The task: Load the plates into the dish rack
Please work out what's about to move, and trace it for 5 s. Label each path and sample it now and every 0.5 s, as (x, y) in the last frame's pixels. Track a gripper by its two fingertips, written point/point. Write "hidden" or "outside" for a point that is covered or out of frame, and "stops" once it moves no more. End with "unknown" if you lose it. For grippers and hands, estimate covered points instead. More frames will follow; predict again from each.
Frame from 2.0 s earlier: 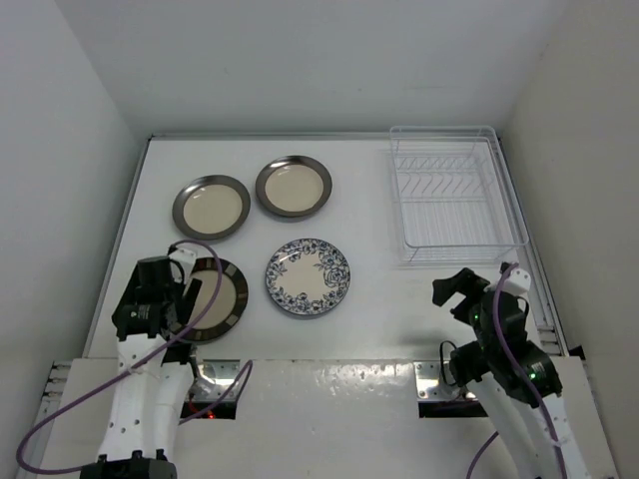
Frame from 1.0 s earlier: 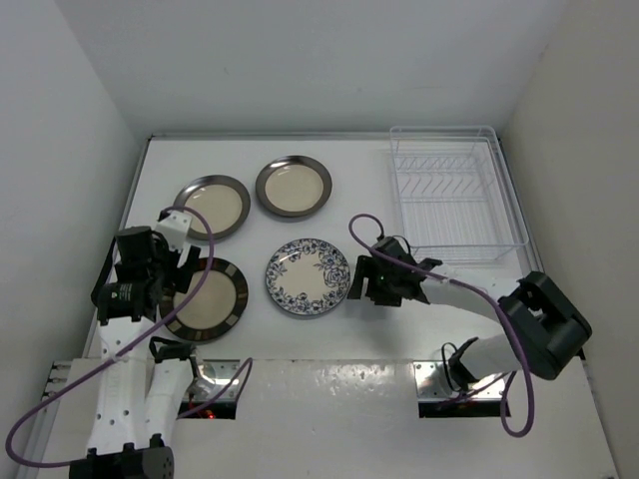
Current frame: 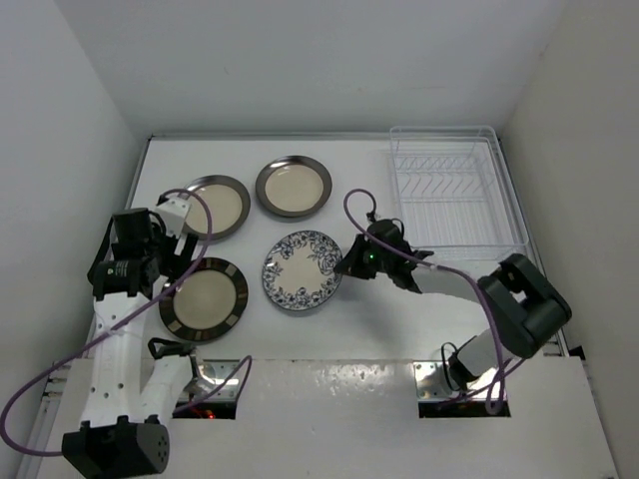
blue floral plate: (303, 270) (353, 113) (408, 112) (453, 131) (491, 147) (488, 152) (484, 158) stops
cream plate with dark striped rim: (204, 299) (204, 299) (204, 299) (204, 299) (204, 299) (204, 299) (204, 299) (209, 295) (225, 283) (241, 270) (279, 241)
robot's left gripper: (139, 248)/(178, 261) (155, 207)/(189, 224) (209, 189)/(234, 211) (217, 186)/(242, 206) (219, 191)/(244, 210) (219, 191)/(243, 210) (178, 213)/(207, 226) (161, 279)/(183, 287) (188, 297)/(188, 297) (217, 246)/(218, 247) (266, 209)/(266, 209)
robot's right gripper: (337, 267)/(337, 267) (389, 121)/(389, 121) (499, 122)/(499, 122) (526, 126)/(526, 126) (523, 131)/(523, 131) (505, 148)/(505, 148) (492, 148)/(517, 145) (485, 132)/(523, 128) (491, 125)/(534, 124) (383, 164)/(413, 150) (298, 237)/(315, 227)

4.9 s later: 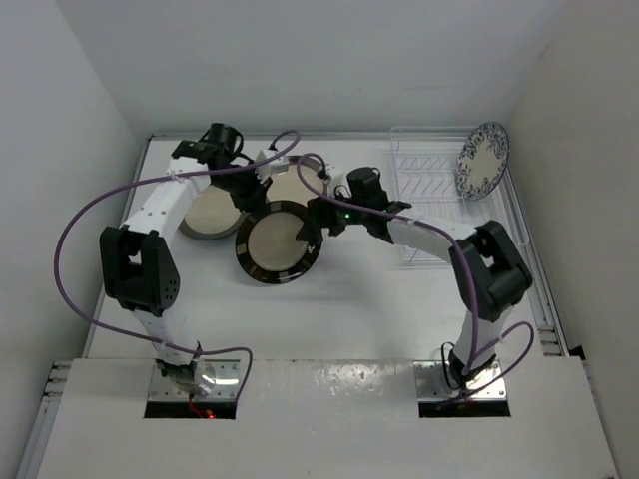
cream plate with dark striped rim: (279, 242) (280, 237) (281, 230) (274, 230) (337, 186) (442, 141) (478, 145) (486, 135) (482, 152) (477, 161) (473, 161)
robot's left gripper: (264, 209)/(264, 210) (266, 205)/(266, 205) (270, 197)/(270, 197) (270, 191)/(270, 191) (234, 138)/(261, 158) (199, 166)/(230, 178) (200, 165)/(231, 178) (200, 169)/(231, 182) (200, 169)/(231, 182) (199, 170)/(229, 182) (157, 216)/(185, 211)
robot's right gripper: (299, 235)/(316, 224) (308, 223)/(326, 213) (305, 221)/(323, 210) (303, 221)/(303, 221) (361, 174)/(361, 174) (497, 97)/(497, 97) (500, 123)/(500, 123) (505, 112)/(505, 112) (497, 130)/(497, 130) (490, 144)/(492, 144) (482, 123)/(520, 122)

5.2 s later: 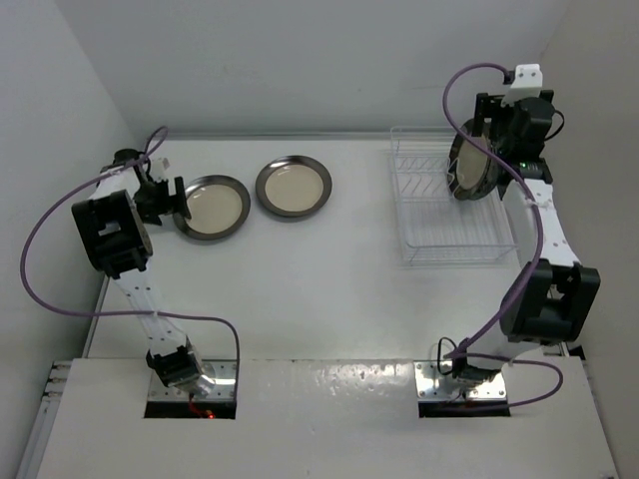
cream plate with grey metallic rim: (211, 208) (218, 208) (222, 209) (236, 198) (266, 207) (271, 212) (312, 176) (442, 113) (467, 132) (455, 150) (455, 157)
robot's left gripper: (163, 223)/(190, 217) (190, 210)/(191, 210) (192, 203)/(194, 203) (224, 171)/(224, 172) (249, 177)/(249, 178) (255, 177)/(255, 178) (224, 142)/(246, 157) (181, 157)/(208, 161) stops
robot's right gripper: (485, 112)/(525, 110) (472, 119)/(514, 115) (419, 132)/(455, 115) (318, 179)/(337, 157) (297, 175)/(312, 155) (289, 185)/(289, 185) (324, 166)/(324, 166) (475, 105)/(476, 105) (493, 122)/(493, 122) (473, 144)/(473, 144) (474, 154)/(483, 154)

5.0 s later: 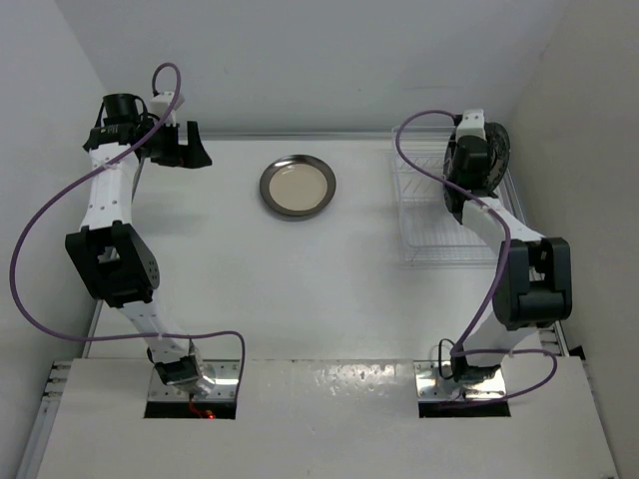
cream plate with grey metallic rim: (298, 185) (298, 185) (298, 185) (298, 185) (301, 178) (318, 159) (400, 95) (448, 128) (441, 138) (436, 142) (442, 143)
robot's left gripper: (183, 157)/(210, 161) (190, 163)/(216, 167) (189, 167)/(216, 171) (189, 174)/(216, 179) stops
robot's right gripper: (473, 153)/(485, 153) (474, 117)/(511, 119) (343, 155)/(373, 159) (326, 185)/(344, 199) (322, 183)/(322, 183) (341, 163)/(341, 164) (441, 84)/(441, 84) (475, 113)/(475, 113) (466, 109)/(466, 109) (446, 125)/(446, 125) (451, 126)/(451, 126)

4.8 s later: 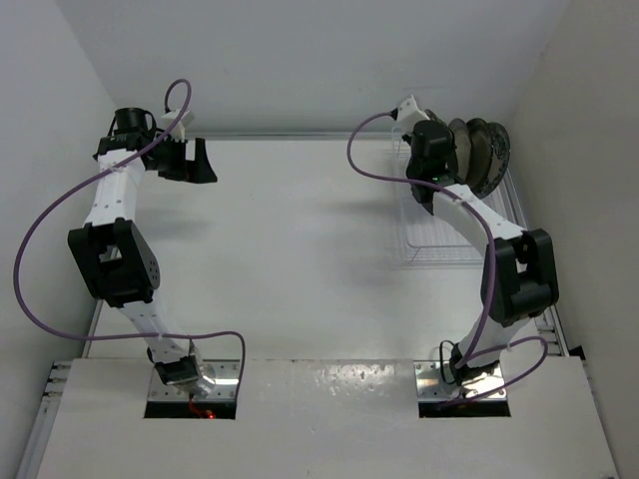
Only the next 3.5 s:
cream plate with grey metallic rim: (437, 147) (447, 139) (444, 150) (445, 156) stops
robot's left gripper: (190, 174)/(215, 178) (190, 174)/(215, 178) (190, 174)/(215, 178) (190, 174)/(215, 178) (190, 174)/(215, 178) (190, 174)/(215, 178) (206, 176)/(232, 183) (218, 196)/(244, 205)
robot's right gripper: (448, 131)/(448, 131) (453, 122)/(453, 122) (453, 137)/(454, 137) (461, 150)/(461, 150) (459, 150)/(476, 149) (462, 127)/(505, 129) (471, 225)/(509, 241) (467, 276)/(498, 302)

